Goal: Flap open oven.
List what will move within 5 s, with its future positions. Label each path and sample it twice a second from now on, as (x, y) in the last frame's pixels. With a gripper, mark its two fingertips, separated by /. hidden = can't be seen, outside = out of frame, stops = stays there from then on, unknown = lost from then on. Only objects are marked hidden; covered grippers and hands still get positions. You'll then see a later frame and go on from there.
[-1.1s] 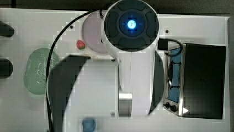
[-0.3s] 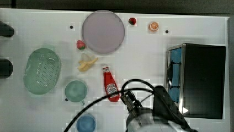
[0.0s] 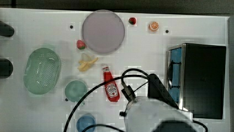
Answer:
blue oven door with black handle: (175, 75) (175, 75) (175, 75) (175, 75) (175, 75) (175, 75) (174, 75) (164, 74) (160, 74) (155, 73) (154, 73)
gripper: (138, 107)/(133, 99) (152, 94)/(146, 88) (178, 80)/(172, 78) (189, 82)/(183, 81) (182, 82)/(176, 81) (182, 82)/(175, 82) (175, 78)/(169, 79) (158, 73)/(153, 74) (144, 76)/(139, 77) (142, 75)/(138, 75) (135, 66)/(130, 64)

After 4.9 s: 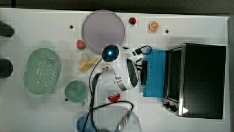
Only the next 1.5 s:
gripper: (137, 69)/(133, 67) (132, 57)/(125, 52) (140, 66)/(133, 58) (134, 67)/(129, 60)

